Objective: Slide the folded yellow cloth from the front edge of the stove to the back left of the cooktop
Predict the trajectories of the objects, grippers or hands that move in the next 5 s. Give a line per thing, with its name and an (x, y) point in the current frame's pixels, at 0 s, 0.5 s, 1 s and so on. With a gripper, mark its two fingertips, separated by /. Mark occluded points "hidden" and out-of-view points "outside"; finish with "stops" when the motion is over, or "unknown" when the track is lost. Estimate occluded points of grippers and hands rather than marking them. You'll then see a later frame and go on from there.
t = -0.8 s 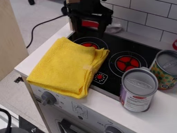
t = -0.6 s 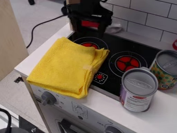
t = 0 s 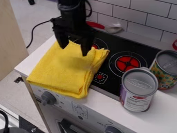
folded yellow cloth: (69, 67) (69, 67) (69, 67) (71, 63) (77, 57) (82, 53) (88, 49) (92, 46) stops
black robot gripper: (63, 48)/(84, 56) (65, 59)/(75, 62) (67, 65)/(70, 66) (71, 64)/(74, 64) (77, 57)/(80, 58) (82, 53)/(85, 54) (88, 49)/(91, 50) (92, 44)/(95, 45) (92, 37)/(95, 38) (93, 33)/(96, 34) (93, 29)/(96, 30)

